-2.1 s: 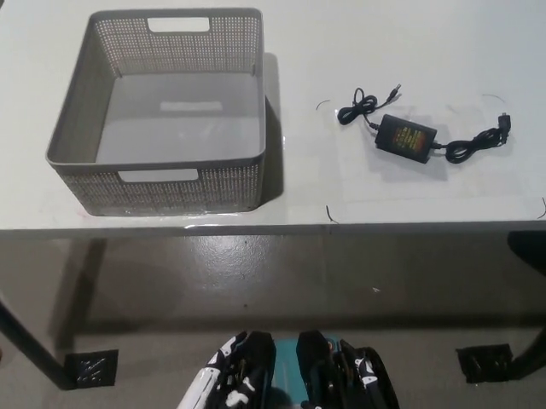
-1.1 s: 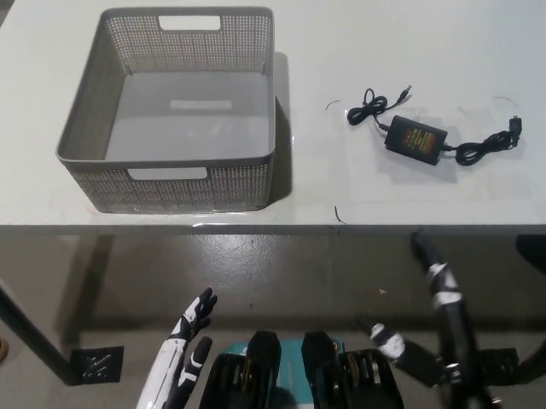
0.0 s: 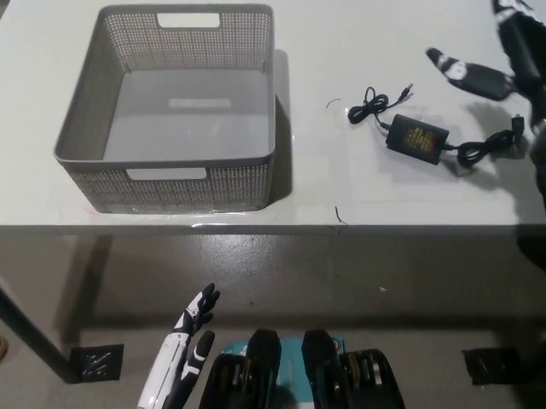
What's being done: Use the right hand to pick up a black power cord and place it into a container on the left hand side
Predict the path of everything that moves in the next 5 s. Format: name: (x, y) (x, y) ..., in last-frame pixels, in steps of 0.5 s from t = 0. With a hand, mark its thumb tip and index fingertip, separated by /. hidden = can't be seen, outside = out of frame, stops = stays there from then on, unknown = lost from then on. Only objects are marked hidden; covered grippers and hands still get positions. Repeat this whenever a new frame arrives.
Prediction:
black power cord with adapter: (427, 136) (427, 136) (427, 136) (427, 136) (427, 136) (427, 136) (432, 130) (436, 112) (435, 82) hidden hidden
left hand: (211, 331)/(213, 284) (214, 326)/(216, 277) (216, 319)/(218, 270) (221, 313)/(223, 265) (225, 310)/(225, 262) (229, 309)/(227, 262) (237, 312)/(229, 262) (247, 314)/(229, 263) (247, 327)/(229, 276) stops
right hand: (428, 50)/(482, 0) (403, 87)/(429, 29) (407, 127)/(419, 82) (405, 146)/(416, 101) (404, 155)/(416, 109) (414, 170)/(426, 124) (434, 156)/(437, 118) (440, 140)/(436, 96) (435, 104)/(441, 54) (436, 19)/(443, 9) (405, 0)/(416, 0)

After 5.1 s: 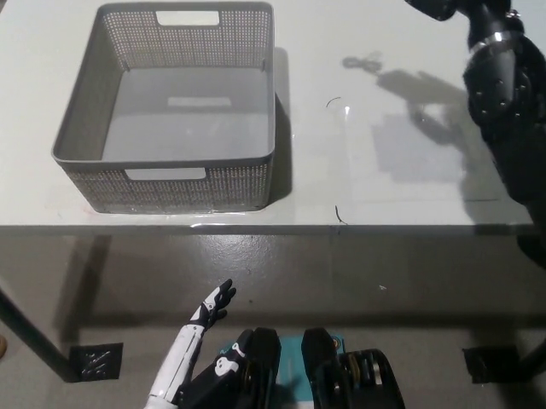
black power cord with adapter: hidden (229, 1) (193, 5) (167, 28) (187, 106) (197, 141) stops
left hand: (249, 330)/(231, 279) (248, 329)/(232, 279) (246, 327)/(232, 279) (244, 321)/(235, 272) (248, 310)/(241, 262) (254, 308)/(247, 259) (258, 311)/(250, 261) (251, 310)/(249, 264) (244, 307)/(245, 265) (238, 297)/(239, 254) (237, 292)/(239, 248)
right hand: (398, 0)/(409, 0) (286, 1)/(295, 0) (206, 19)/(209, 0) (181, 50)/(186, 3) (181, 96)/(187, 18) (201, 97)/(222, 14) (243, 70)/(284, 0) (330, 119)/(360, 52) (384, 243)/(401, 173) (331, 326)/(345, 271) (313, 341)/(331, 289)

